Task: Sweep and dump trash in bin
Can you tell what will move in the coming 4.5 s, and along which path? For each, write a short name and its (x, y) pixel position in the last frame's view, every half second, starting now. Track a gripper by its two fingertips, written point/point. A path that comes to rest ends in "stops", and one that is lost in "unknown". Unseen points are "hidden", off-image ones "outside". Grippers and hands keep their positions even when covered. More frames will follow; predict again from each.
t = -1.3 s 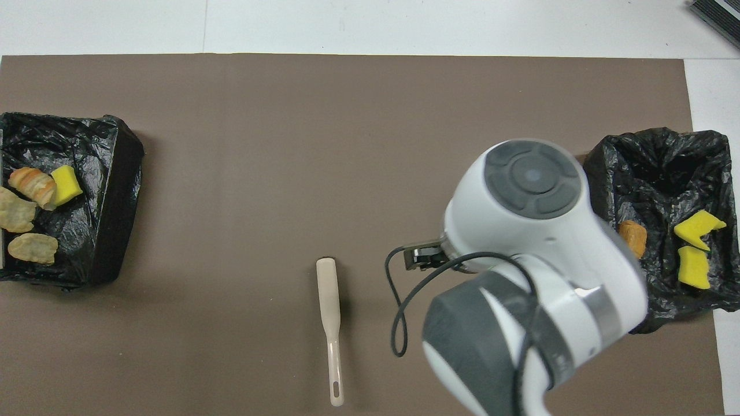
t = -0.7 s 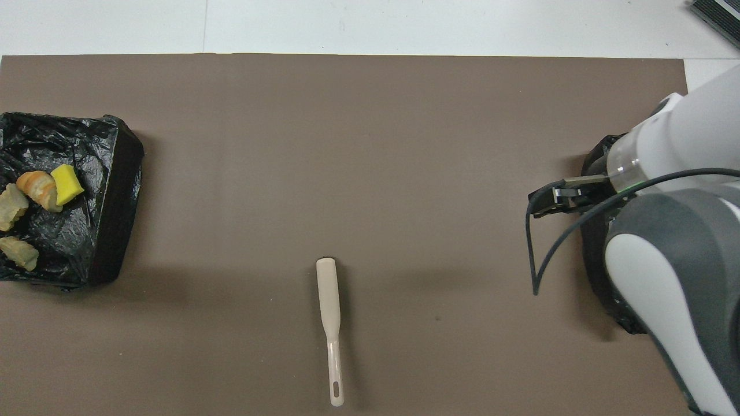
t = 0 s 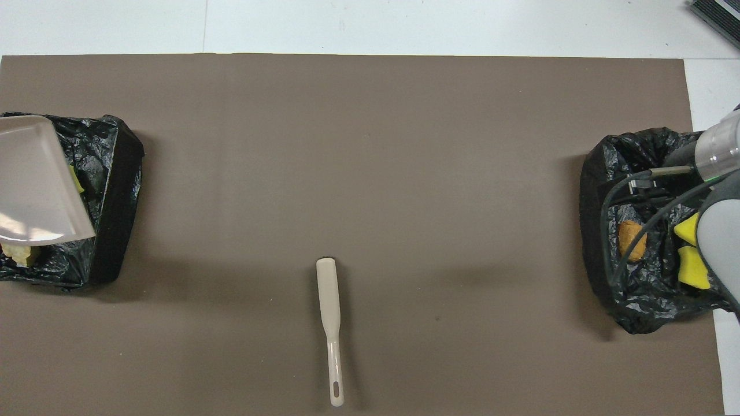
beige dustpan: (23, 183) (151, 147) (243, 136) (283, 137) (314, 139) stops
robot's left gripper: outside (102, 197)/(87, 185) (231, 187)/(216, 182) (296, 177)/(281, 177) (327, 180)/(313, 182) (333, 176)/(302, 178) (279, 171)/(232, 166) (141, 193)/(77, 183) (71, 203)/outside (62, 186)/outside
robot's right gripper: (654, 200)/(598, 203) (657, 199)/(601, 201) (673, 200)/(615, 199) stops

